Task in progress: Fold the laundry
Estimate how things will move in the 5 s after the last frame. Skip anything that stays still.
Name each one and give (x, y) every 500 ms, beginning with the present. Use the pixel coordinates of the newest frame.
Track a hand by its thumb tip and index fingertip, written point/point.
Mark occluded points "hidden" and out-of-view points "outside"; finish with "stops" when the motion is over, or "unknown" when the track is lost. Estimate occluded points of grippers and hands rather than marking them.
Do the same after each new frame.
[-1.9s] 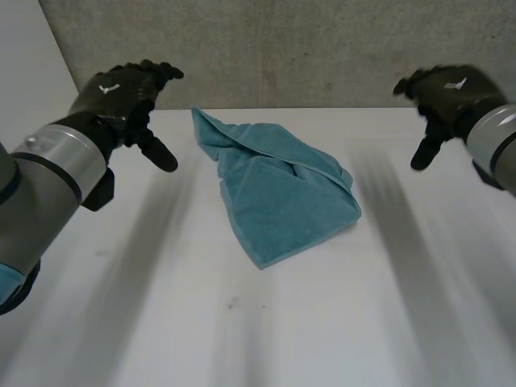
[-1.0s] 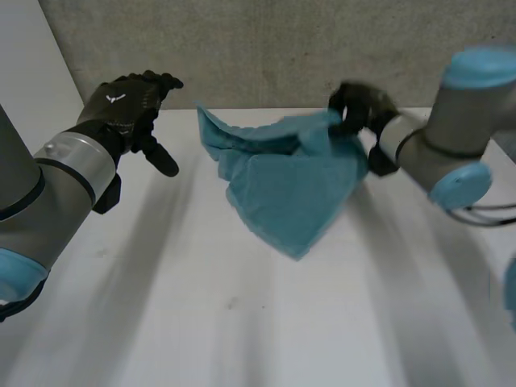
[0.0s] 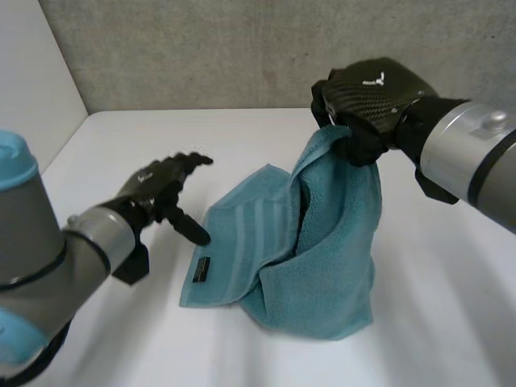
teal towel: (298, 246) (300, 246) (302, 248) (306, 256) (284, 143) (301, 87) (298, 209) (293, 211) (293, 211) (289, 204) (288, 180)
left robot hand: (206, 240)/(210, 161) (224, 274)/(225, 198) (237, 293)/(235, 226) (224, 249)/(227, 222) (164, 84)/(168, 64) (123, 95)/(128, 77) (143, 218)/(149, 202) (111, 182)/(118, 164) (114, 188)/(120, 170) (108, 188)/(114, 171) (85, 162)/(92, 142)
right robot hand: (340, 149)/(326, 127) (342, 149)/(329, 125) (344, 152)/(332, 128) (349, 171)/(337, 150) (372, 61)/(364, 39) (362, 129)/(350, 107) (352, 261)/(330, 203) (435, 261)/(419, 202) (401, 269)/(392, 223) (419, 244)/(416, 225) (491, 163)/(481, 141)

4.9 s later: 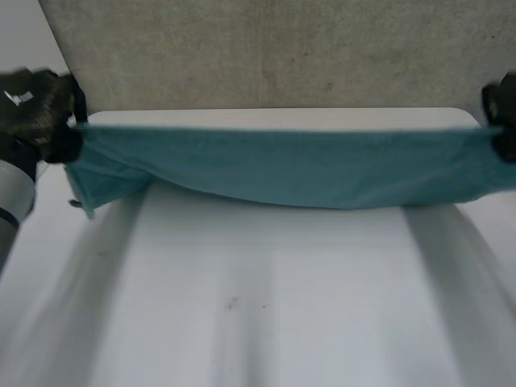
teal towel: (289, 166) (286, 235) (282, 230) (278, 224) (276, 219) (284, 209) (284, 202) (283, 205) (279, 204) stops
left robot hand: (76, 145)/(82, 125) (119, 228)/(131, 210) (109, 241)/(121, 224) (99, 254)/(111, 238) (98, 250)/(110, 234) (131, 182)/(141, 165) (142, 166)/(159, 114) (130, 167)/(150, 104) (127, 158)/(155, 98) (130, 161)/(161, 106) (129, 185)/(157, 132)
right robot hand: (498, 147)/(492, 124) (460, 227)/(440, 210) (461, 246)/(437, 225) (462, 265)/(434, 239) (458, 266)/(428, 236) (423, 193)/(406, 170) (421, 168)/(405, 119) (438, 177)/(424, 111) (439, 195)/(424, 128) (436, 209)/(420, 143) (435, 214)/(418, 148)

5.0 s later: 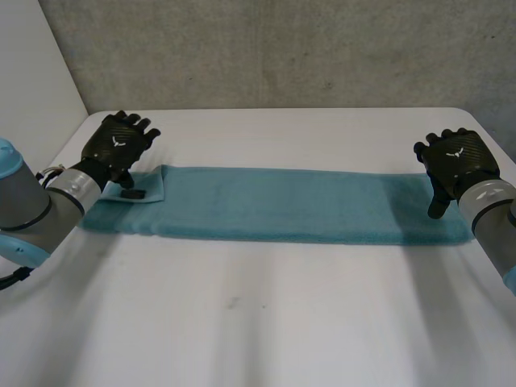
teal towel: (276, 205) (276, 205) (276, 205) (276, 205) (276, 205) (308, 208) (313, 208) (273, 211) (266, 212) (269, 212) (297, 224)
left robot hand: (129, 185)/(157, 132) (127, 205)/(153, 155) (96, 171)/(113, 119) (118, 190)/(134, 128) (144, 218)/(161, 149) (146, 222)/(161, 151) (135, 212)/(147, 138) (124, 206)/(134, 131) (153, 210)/(166, 136) (192, 216)/(208, 144) (187, 216)/(203, 141)
right robot hand: (435, 214)/(418, 148) (434, 221)/(416, 156) (432, 224)/(414, 160) (446, 234)/(427, 172) (462, 242)/(446, 201) outside (430, 129)/(419, 110) (243, 218)/(208, 176) (266, 238)/(239, 202) (353, 235)/(344, 214) (339, 210)/(328, 191)

